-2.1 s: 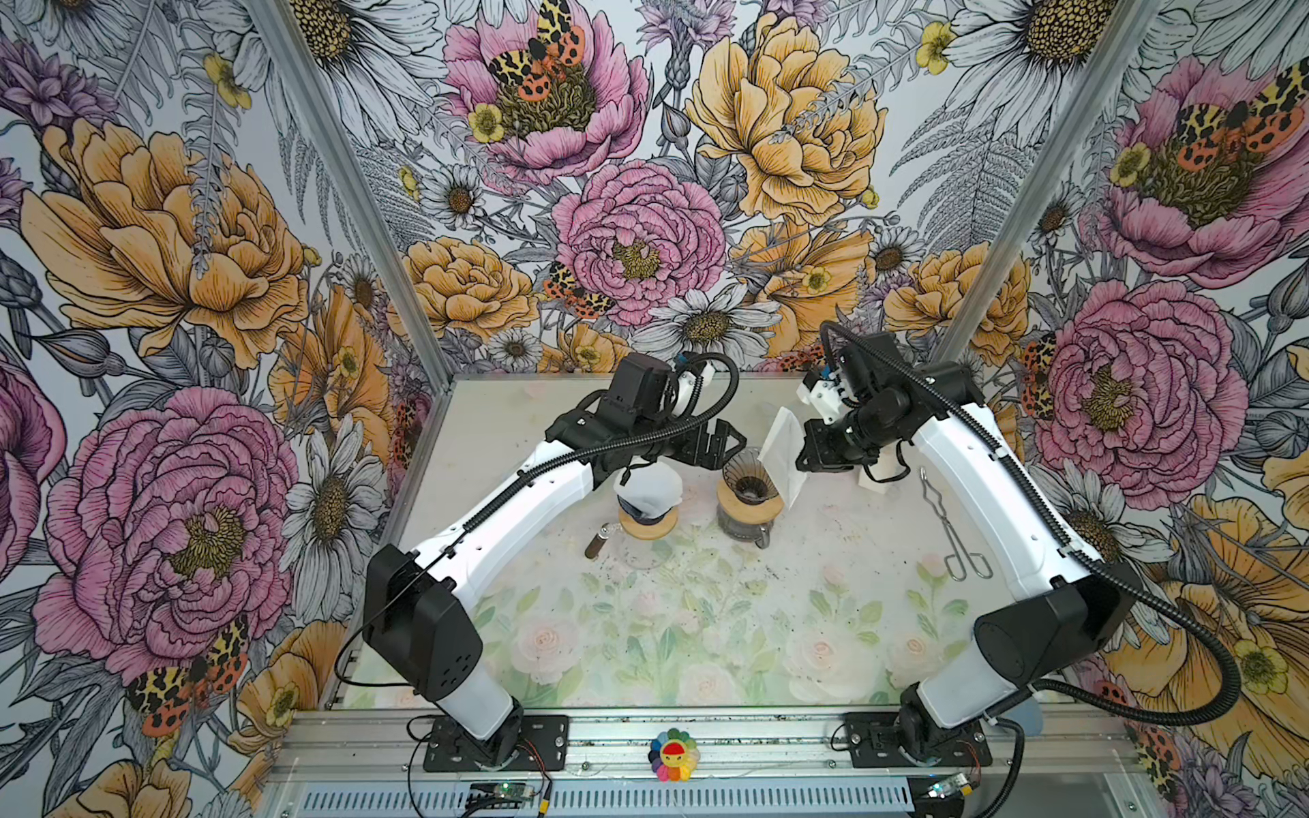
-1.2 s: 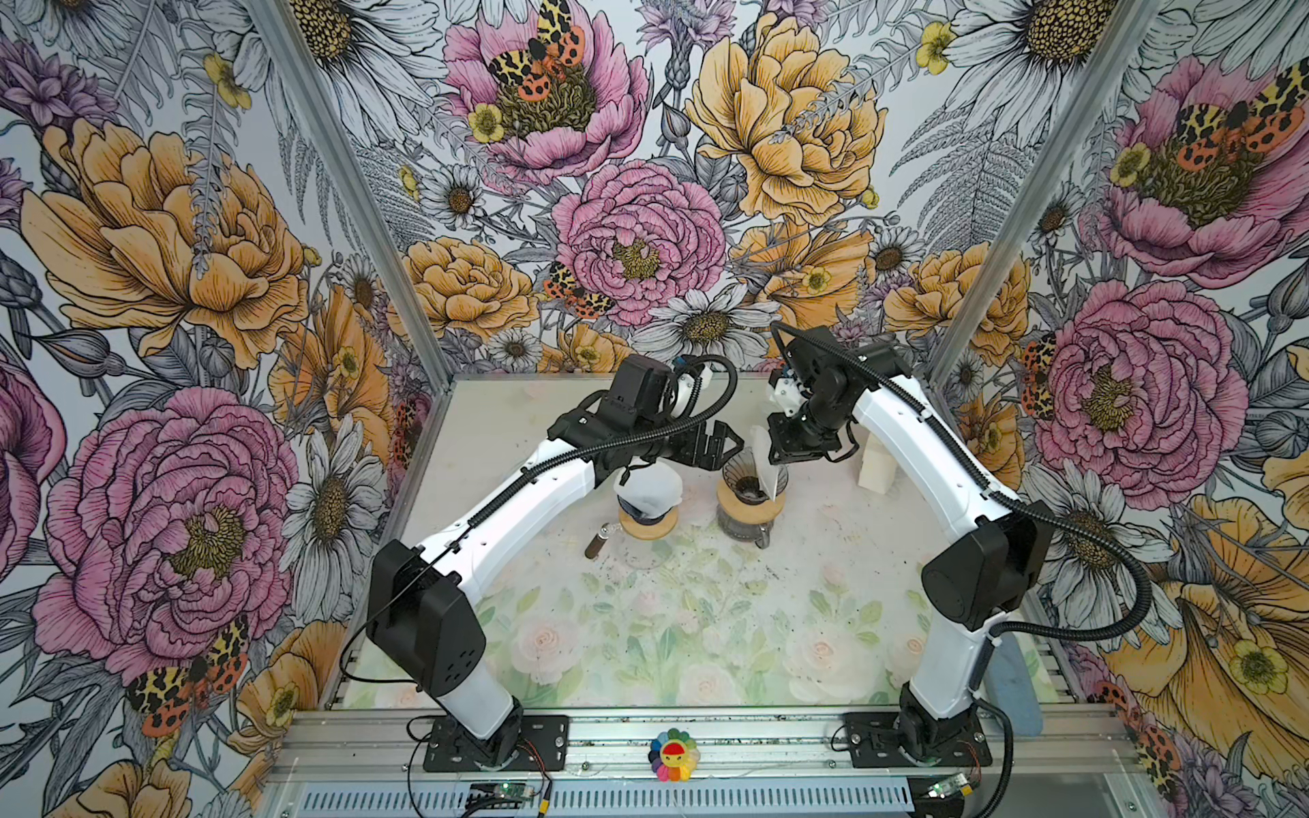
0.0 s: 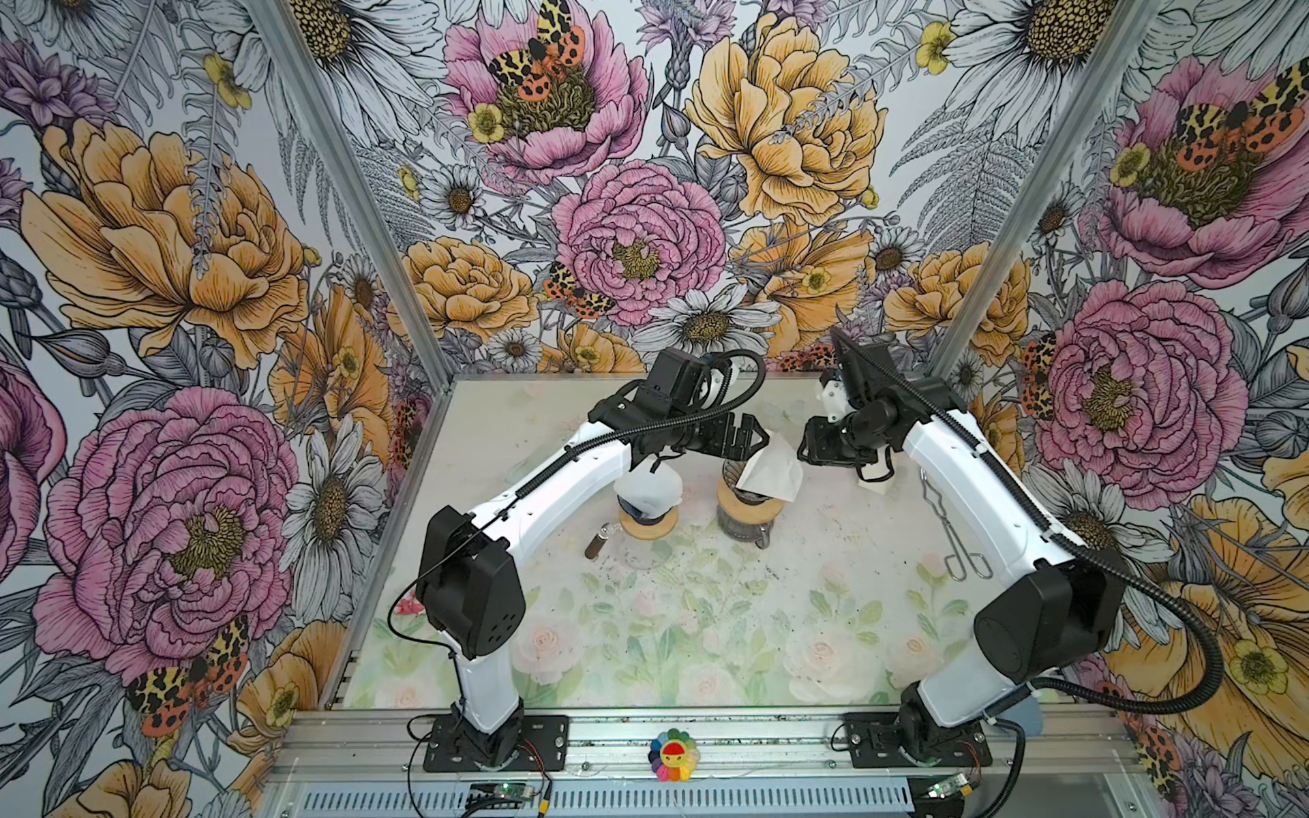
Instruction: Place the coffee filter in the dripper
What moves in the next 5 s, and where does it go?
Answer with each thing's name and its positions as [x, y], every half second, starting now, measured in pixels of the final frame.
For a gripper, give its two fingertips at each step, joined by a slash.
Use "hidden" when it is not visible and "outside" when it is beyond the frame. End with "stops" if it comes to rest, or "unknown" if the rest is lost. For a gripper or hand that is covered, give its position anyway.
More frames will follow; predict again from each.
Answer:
robot's left gripper: [723, 433]/[768, 441] [742, 436]/[787, 444] [744, 435]/[789, 444] [740, 439]/[785, 447] [718, 435]/[763, 442] [716, 436]/[758, 442] [720, 431]/[762, 437] [741, 440]/[782, 449] [734, 446]/[773, 457] [722, 455]/[758, 466] [714, 451]/[751, 461]
robot's right gripper: [799, 455]/[821, 457] [801, 467]/[822, 470] [786, 458]/[802, 462] [767, 462]/[782, 465] [750, 450]/[766, 453] [748, 453]/[764, 455] [782, 433]/[802, 436] [804, 447]/[826, 452] [793, 453]/[813, 458] [772, 463]/[793, 466] [774, 461]/[795, 464]

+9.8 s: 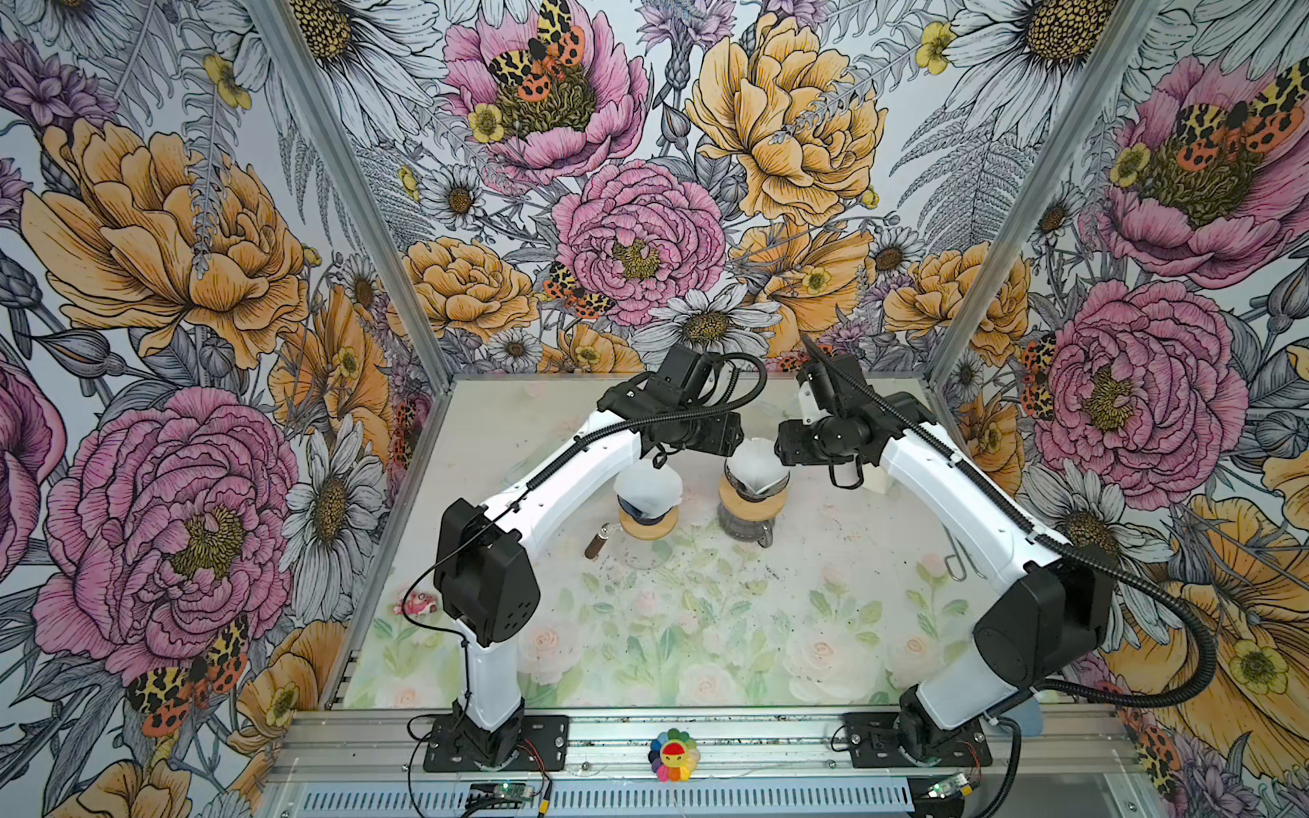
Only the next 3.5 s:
robot's left gripper: [706, 431]/[742, 438] [654, 413]/[707, 426] [541, 460]/[599, 459] [498, 504]/[555, 491] [477, 490]/[533, 476] [473, 489]/[525, 474] [488, 482]/[538, 474] [491, 475]/[541, 469]
robot's right gripper: [778, 449]/[807, 448] [814, 440]/[871, 438] [871, 462]/[933, 473] [865, 485]/[923, 496] [855, 485]/[911, 491] [856, 479]/[909, 484] stops

